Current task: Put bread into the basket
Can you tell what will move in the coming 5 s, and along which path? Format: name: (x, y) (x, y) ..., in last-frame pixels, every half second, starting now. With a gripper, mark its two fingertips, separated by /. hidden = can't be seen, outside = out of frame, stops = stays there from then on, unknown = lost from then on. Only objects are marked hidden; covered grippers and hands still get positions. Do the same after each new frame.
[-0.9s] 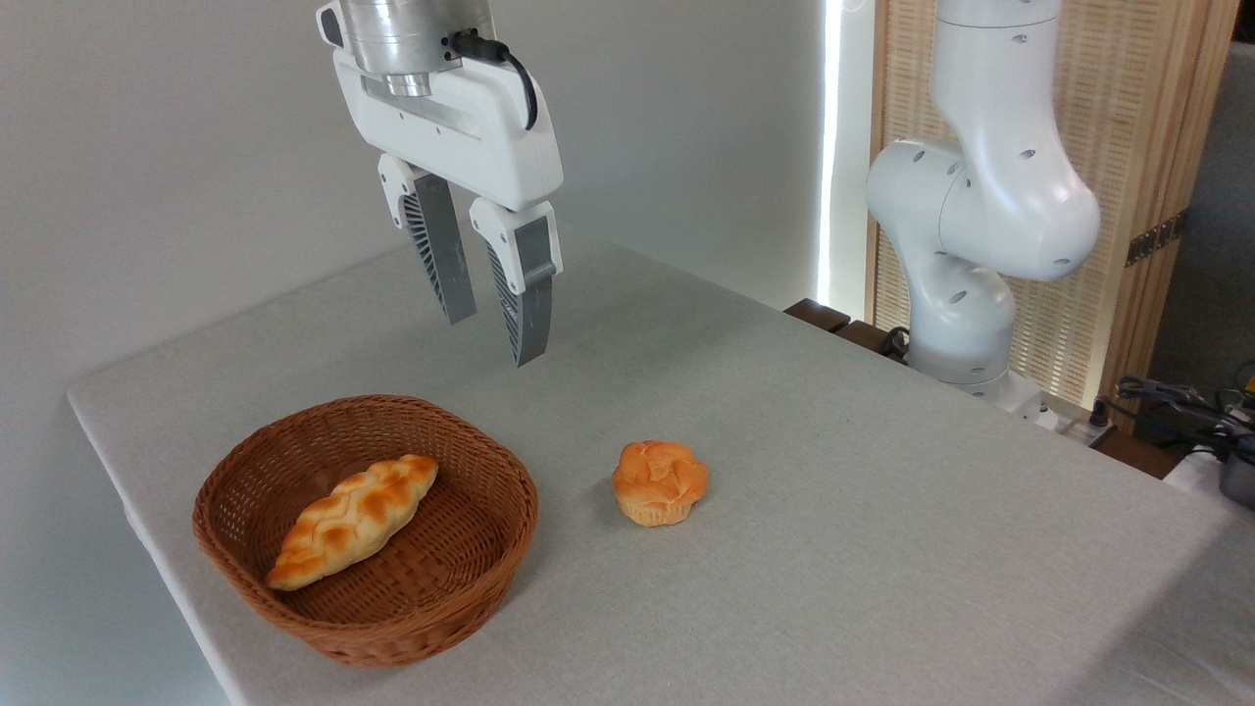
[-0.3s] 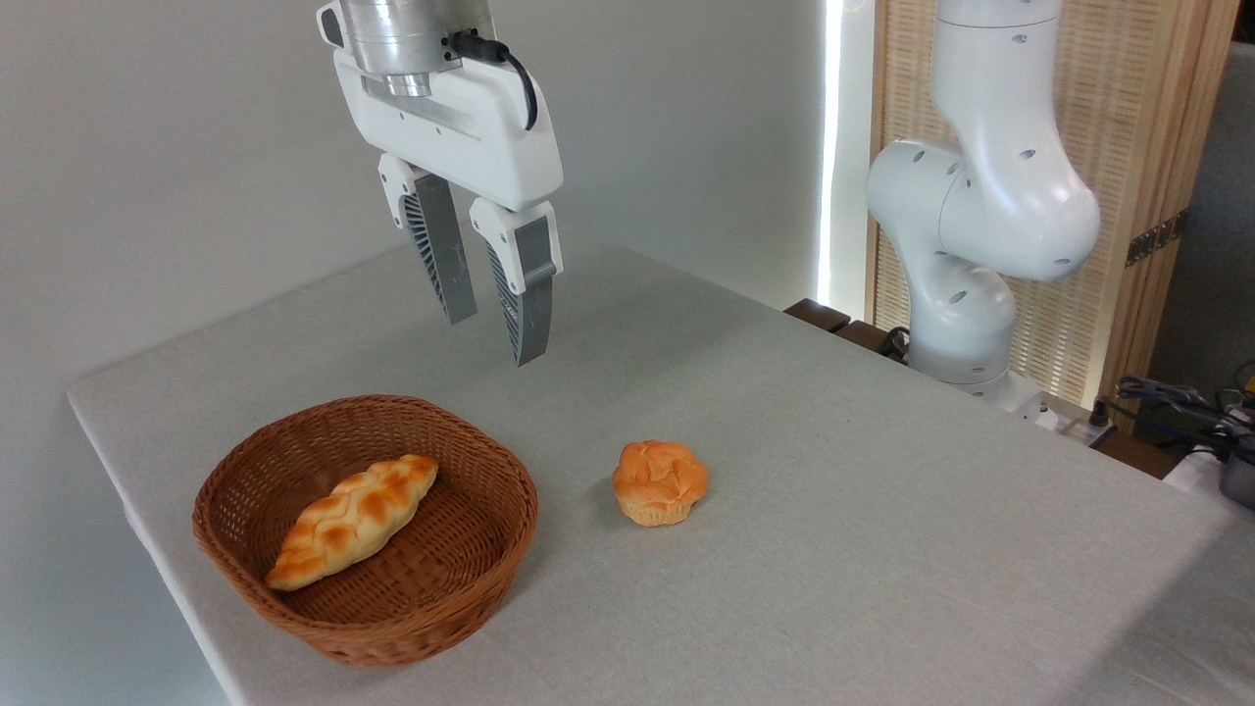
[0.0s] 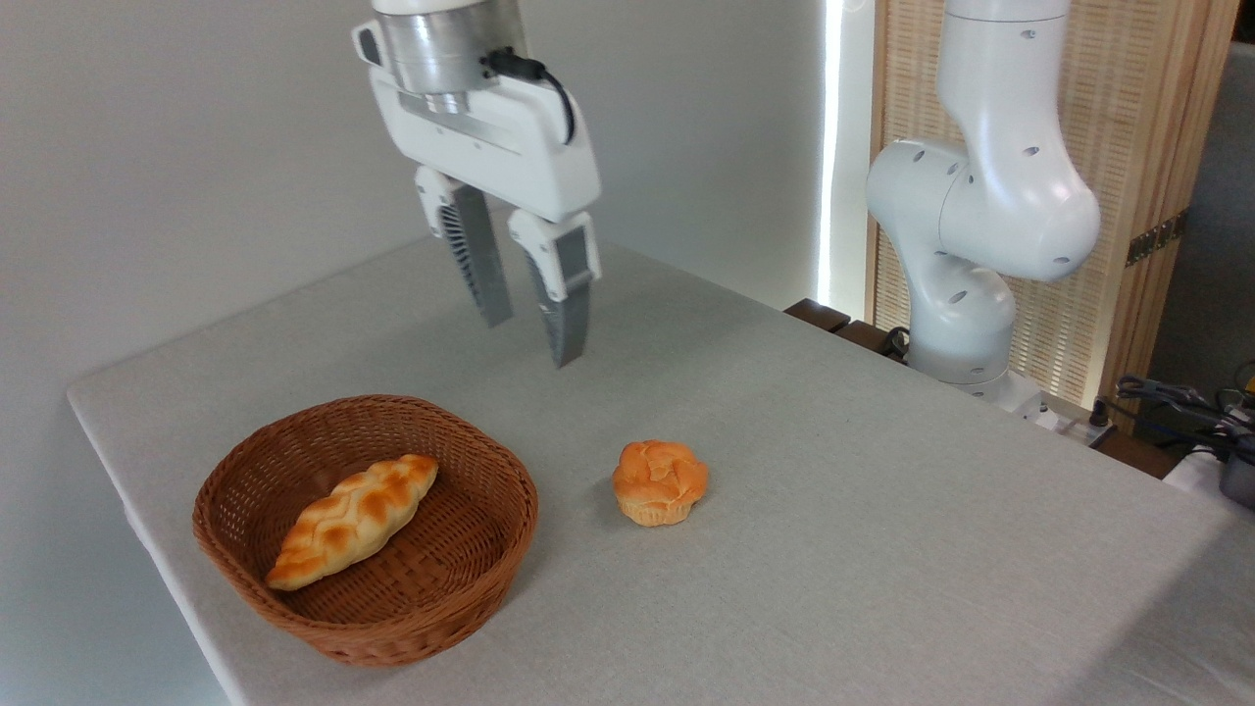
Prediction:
round orange muffin bread: (659, 482) (659, 482) (659, 482) (659, 482) (659, 482) (659, 482) (655, 473) (649, 473) (473, 414) (388, 488) (406, 512)
white gripper with gray fingers: (500, 322)/(569, 363) (604, 365)/(673, 408) (641, 437)/(702, 482) (633, 441)/(694, 486) (627, 439)/(684, 484) (641, 453)/(696, 498) (639, 457)/(690, 500) (639, 461)/(671, 482) (467, 398)/(500, 426) (384, 477)/(410, 512) (401, 484)/(424, 525)

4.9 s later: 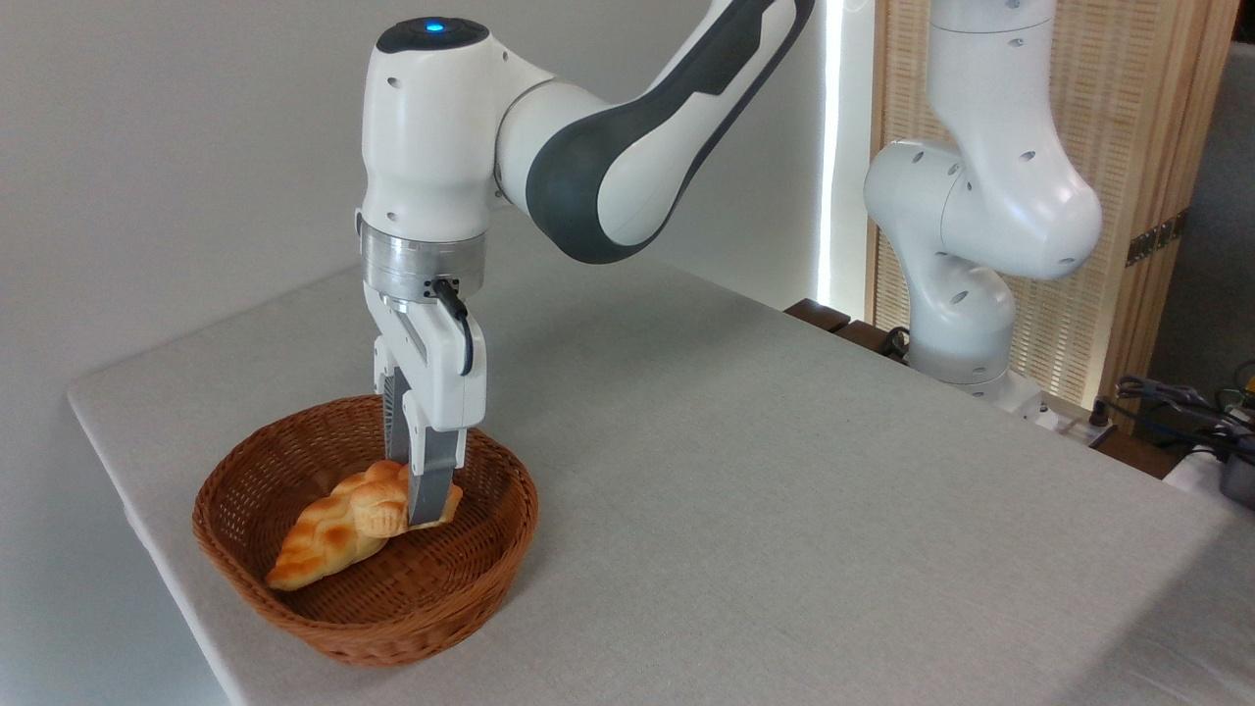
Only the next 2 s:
round orange muffin bread: (406, 502) (406, 553) stops
white gripper with gray fingers: (402, 488)/(424, 524) (396, 467)/(427, 531) (416, 357)/(467, 412) (437, 332)/(498, 380) (455, 312)/(524, 355)

